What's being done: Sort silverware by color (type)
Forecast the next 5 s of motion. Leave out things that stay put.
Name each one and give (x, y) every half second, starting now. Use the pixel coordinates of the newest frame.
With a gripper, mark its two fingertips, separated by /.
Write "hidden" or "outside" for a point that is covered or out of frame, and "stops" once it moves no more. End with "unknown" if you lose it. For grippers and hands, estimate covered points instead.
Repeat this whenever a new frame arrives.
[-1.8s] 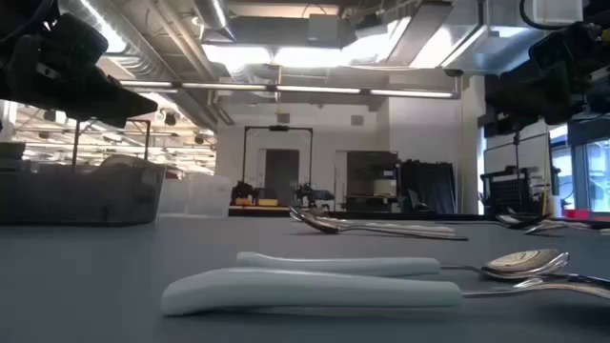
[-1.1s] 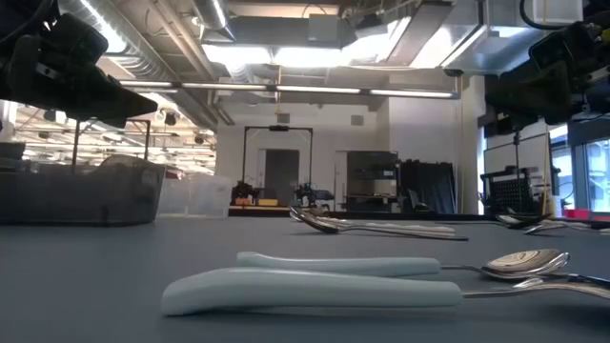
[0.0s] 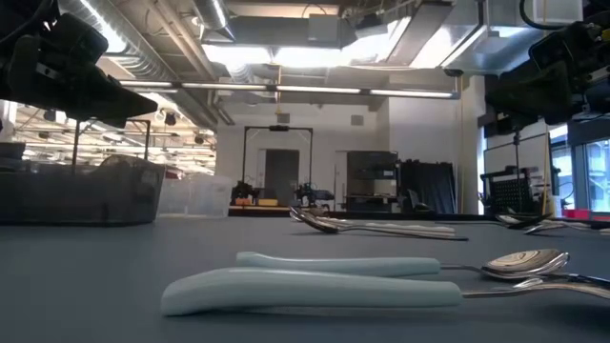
silver utensil: (379, 226) (379, 226) (379, 226) (379, 226) (379, 226) (379, 226) (379, 225) (366, 174) (339, 96) (312, 56) (295, 64)
robot's left gripper: (154, 106)/(154, 106) (160, 95)/(160, 95) (171, 50)/(171, 49) (182, 59)/(182, 59) (181, 59)/(181, 58) (188, 56)/(188, 56) (190, 54)/(190, 54) (194, 64)/(191, 55) (218, 67)/(216, 59) (277, 69)/(277, 61) (298, 60)/(299, 52)
robot's right gripper: (491, 98)/(488, 100) (482, 89)/(480, 91) (453, 100)/(453, 102) (412, 143)/(412, 144) (400, 193)/(396, 199) (391, 227)/(387, 227) (400, 236)/(399, 235) (376, 193)/(376, 193) (333, 84)/(333, 84) (323, 74)/(323, 74) (301, 88)/(301, 88)

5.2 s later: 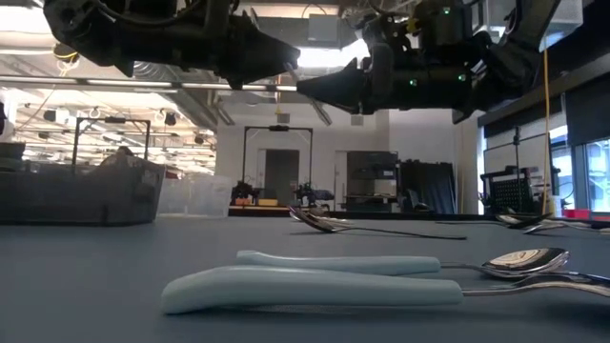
silver utensil: (289, 69) (289, 67) (275, 69) (227, 88) (204, 82) (190, 104) (177, 155) (174, 192) (182, 209) stops
robot's left gripper: (297, 62)/(299, 55) (298, 53)/(298, 52) (282, 58)/(283, 58) (238, 81)/(238, 81) (210, 74)/(211, 74) (197, 108)/(198, 108) (185, 160)/(186, 160) (174, 178)/(174, 179) (179, 156)/(182, 160) (249, 82)/(251, 79) (264, 49)/(263, 43)
robot's right gripper: (301, 87)/(301, 87) (301, 87)/(301, 88) (314, 82)/(314, 87) (361, 137)/(357, 138) (371, 144)/(367, 146) (371, 144)/(367, 146) (372, 146)/(367, 147) (373, 148)/(368, 150) (373, 149)/(368, 151) (370, 151)/(368, 153) (355, 141)/(356, 142)

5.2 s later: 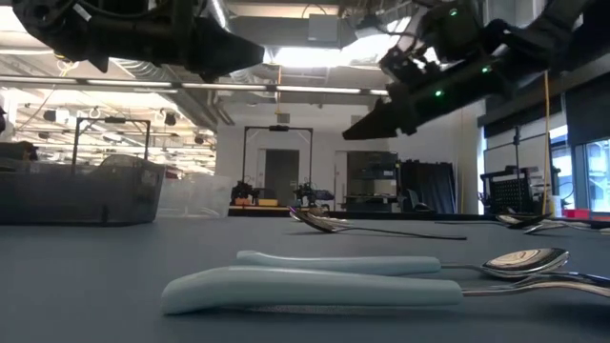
silver spoon: (319, 218) (313, 219) (307, 219) (303, 219) (303, 219) (307, 210) (318, 187) (326, 145) (332, 92) (332, 73) (327, 77)
robot's left gripper: (263, 58)/(264, 52) (263, 61)/(263, 56) (263, 63)/(263, 57) (263, 63)/(263, 58) (263, 65)/(263, 59) (263, 64)/(263, 59) (262, 68)/(262, 62) (260, 102)/(264, 95) (294, 104)/(298, 94) (322, 76)/(324, 64) (322, 68)/(323, 60)
robot's right gripper: (345, 138)/(348, 139) (335, 200)/(340, 199) (332, 222)/(337, 220) (338, 225)/(339, 224) (337, 227)/(341, 225) (339, 227)/(339, 226) (349, 201)/(349, 201) (365, 146)/(365, 146) (363, 104)/(364, 104) (348, 100)/(348, 100) (342, 102)/(342, 102)

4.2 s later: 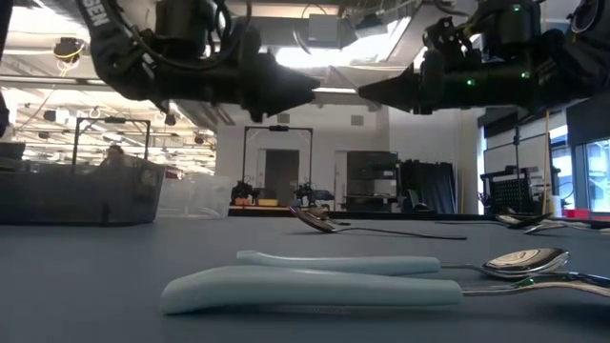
silver spoon: (335, 71) (330, 75) (325, 79) (315, 84) (269, 88) (214, 105) (194, 135) (191, 166) (188, 197) (187, 210) (187, 210)
robot's left gripper: (316, 93)/(319, 82) (322, 74)/(324, 62) (322, 67)/(323, 65) (322, 76)/(323, 75) (282, 83)/(283, 83) (219, 100)/(220, 100) (184, 150)/(185, 151) (172, 161)/(175, 165) (196, 129)/(202, 132) (261, 84)/(260, 77) (284, 96)/(283, 91)
robot's right gripper: (361, 94)/(361, 94) (343, 101)/(343, 101) (342, 101)/(342, 102) (347, 86)/(348, 90) (366, 97)/(366, 100) (365, 99)/(366, 102) (365, 100)/(365, 104) (365, 105)/(365, 108) (366, 111)/(367, 114) (371, 131)/(370, 133) (363, 203)/(360, 203)

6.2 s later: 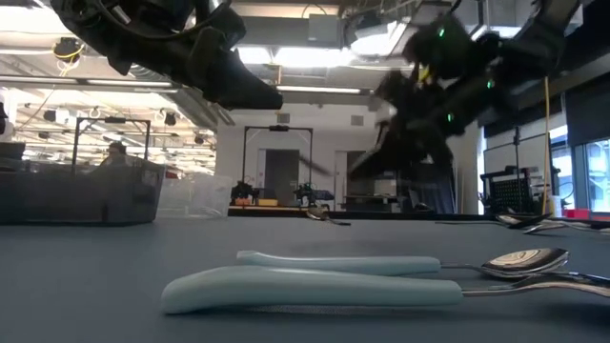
dark metallic spoon: (362, 177) (338, 68) (325, 74) (325, 70) (321, 69) (317, 67) (312, 67) (312, 65) (309, 64) (274, 66) (201, 86)
robot's left gripper: (281, 105)/(280, 100) (294, 99)/(295, 95) (311, 69)/(313, 61) (310, 53)/(313, 44) (311, 50)/(311, 49) (312, 43)/(312, 42) (313, 53)/(313, 49) (313, 45)/(313, 42) (313, 44)/(313, 44) (280, 49)/(280, 49) (212, 76)/(212, 76)
robot's right gripper: (350, 171)/(350, 171) (330, 63)/(330, 63) (318, 71)/(318, 71) (318, 70)/(318, 70) (313, 65)/(313, 65) (313, 66)/(313, 66) (308, 63)/(308, 63) (308, 58)/(308, 58) (308, 60)/(308, 60) (352, 64)/(348, 70) (391, 139)/(384, 142)

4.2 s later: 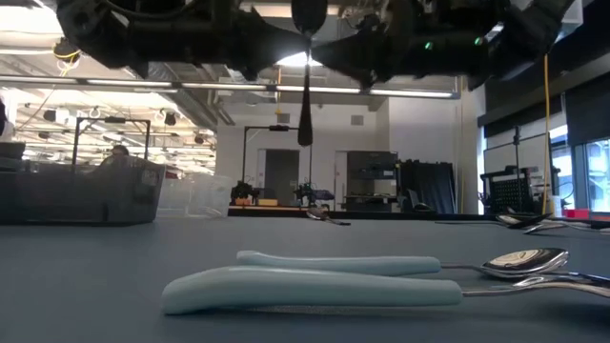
dark metallic spoon: (308, 63) (251, 68) (161, 102) (97, 146) (76, 186) hidden hidden hidden hidden hidden hidden
robot's left gripper: (308, 41)/(308, 41) (261, 52)/(261, 52) (169, 100)/(169, 100) (114, 147)/(114, 147) (95, 165)/(94, 166) (157, 118)/(157, 118) (242, 101)/(246, 98) (262, 163)/(267, 165) stops
robot's right gripper: (315, 51)/(314, 55) (366, 95)/(361, 101) (386, 133)/(380, 136) (384, 130)/(379, 134) (384, 130)/(379, 134) (379, 135)/(377, 138) (374, 139)/(377, 141) (332, 187)/(339, 186) (325, 216)/(334, 216) (329, 224)/(334, 223) (335, 225)/(335, 225)

